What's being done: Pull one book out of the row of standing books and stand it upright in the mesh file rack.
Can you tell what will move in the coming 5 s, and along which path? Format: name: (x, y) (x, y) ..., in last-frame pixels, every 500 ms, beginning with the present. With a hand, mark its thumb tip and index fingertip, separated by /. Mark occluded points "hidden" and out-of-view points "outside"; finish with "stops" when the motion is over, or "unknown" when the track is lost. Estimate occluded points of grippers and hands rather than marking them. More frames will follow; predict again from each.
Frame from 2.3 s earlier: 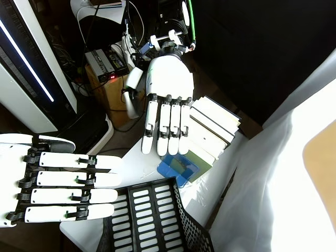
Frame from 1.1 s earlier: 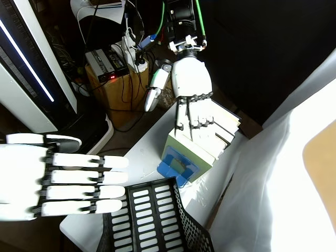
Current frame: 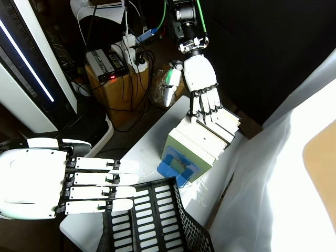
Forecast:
cream paperback book: (197, 139) (197, 139) (192, 136) (182, 131) (177, 128) (175, 127) (173, 125) stops
left robot hand: (90, 147)/(138, 166) (90, 147)/(139, 166) (91, 146)/(139, 165) (91, 145)/(139, 165) (91, 144)/(139, 165) (91, 144)/(139, 164) (91, 144)/(138, 163) (100, 136)/(143, 145) (115, 123)/(151, 115) (131, 112)/(159, 89) (146, 100)/(171, 85)
right robot hand: (167, 106)/(193, 122) (165, 107)/(192, 123) (154, 100)/(183, 119) (139, 89)/(167, 112) (131, 84)/(156, 107) (129, 77)/(154, 102) (129, 70)/(154, 97) (143, 67)/(171, 91) (167, 66)/(201, 84) (187, 65)/(225, 78) (192, 67)/(229, 79)

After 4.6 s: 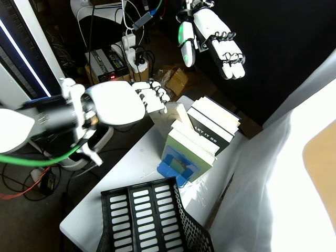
left robot hand: (134, 111)/(160, 87) (149, 98)/(173, 85) (146, 99)/(171, 86) (147, 99)/(173, 82) (148, 99)/(174, 80) (146, 100)/(173, 81) (146, 100)/(173, 81) (146, 100)/(173, 81) (146, 100)/(172, 80) (146, 101)/(171, 81) (146, 104)/(172, 83)
right robot hand: (189, 66)/(227, 79) (193, 67)/(230, 79) (193, 68)/(229, 81) (194, 69)/(230, 81) (194, 71)/(229, 82) (195, 72)/(228, 83) (195, 72)/(228, 83) (195, 72)/(227, 83) (192, 71)/(225, 83) (190, 69)/(224, 81) (190, 69)/(224, 80)

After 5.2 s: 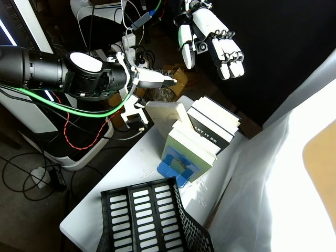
left robot hand: (146, 105)/(172, 85) (148, 108)/(175, 88) (149, 113)/(176, 92) (150, 113)/(176, 93) (148, 116)/(174, 96) (147, 119)/(173, 99) (146, 120)/(172, 102) (146, 121)/(173, 102) (146, 121)/(173, 103) (146, 123)/(172, 104) (146, 124)/(173, 105)
right robot hand: (190, 68)/(225, 79) (189, 70)/(224, 81) (188, 71)/(223, 83) (191, 71)/(227, 84) (191, 71)/(228, 83) (191, 71)/(229, 83) (192, 72)/(230, 84) (194, 76)/(233, 88) (189, 80)/(233, 94) (191, 79)/(238, 97) (196, 77)/(243, 99)

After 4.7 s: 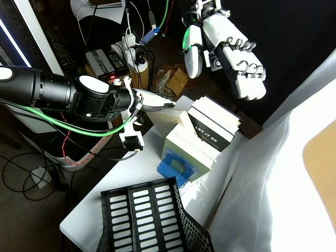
left robot hand: (145, 123)/(172, 104) (146, 125)/(174, 106) (148, 126)/(176, 106) (149, 127)/(178, 107) (149, 129)/(180, 109) (149, 132)/(183, 111) (155, 127)/(188, 106) (162, 121)/(193, 99) (162, 123)/(192, 103) (163, 125)/(194, 105) (163, 125)/(193, 108)
right robot hand: (193, 77)/(241, 98) (197, 77)/(244, 100) (199, 69)/(252, 92) (201, 62)/(259, 84) (197, 54)/(261, 74) (190, 46)/(259, 64) (192, 48)/(261, 68) (197, 52)/(265, 74) (195, 55)/(260, 78) (189, 65)/(241, 92) (223, 54)/(251, 77)

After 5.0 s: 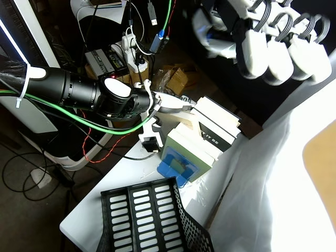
cream paperback book: (180, 130) (180, 130) (180, 130) (178, 130) (177, 130) (177, 130) (177, 130) (177, 129) (174, 123) (172, 120) (170, 117)
left robot hand: (163, 125)/(193, 108) (164, 125)/(192, 108) (164, 124)/(192, 109) (165, 124)/(188, 112) (166, 123)/(185, 114) (166, 123)/(185, 114) (166, 123)/(185, 114) (165, 122)/(184, 112) (161, 117)/(180, 107) (158, 113)/(176, 103) (156, 110)/(173, 100)
right robot hand: (223, 54)/(251, 77) (236, 48)/(262, 70) (249, 42)/(273, 63) (250, 43)/(274, 63) (251, 43)/(275, 63) (250, 44)/(274, 65) (250, 45)/(274, 65) (250, 48)/(271, 71) (250, 54)/(274, 79) (254, 57)/(280, 82) (259, 58)/(287, 84)

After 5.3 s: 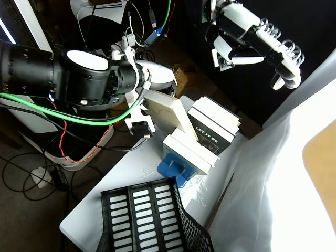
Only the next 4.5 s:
cream paperback book: (169, 115) (168, 113) (173, 110) (175, 111) (171, 118) (148, 150) (137, 151) (131, 156) (132, 164) (133, 169)
left robot hand: (154, 109)/(171, 98) (152, 107)/(170, 95) (155, 103)/(174, 92) (155, 104)/(175, 94) (146, 107)/(171, 99) (122, 125)/(152, 122) (115, 135)/(146, 133) (112, 143)/(143, 143) (116, 151)/(145, 151) (118, 155)/(146, 155)
right robot hand: (262, 59)/(291, 86) (251, 75)/(298, 79) (232, 72)/(298, 79) (233, 71)/(292, 83) (235, 70)/(290, 82) (233, 71)/(291, 83) (235, 69)/(292, 80) (233, 68)/(290, 78) (226, 68)/(280, 80) (222, 69)/(274, 81)

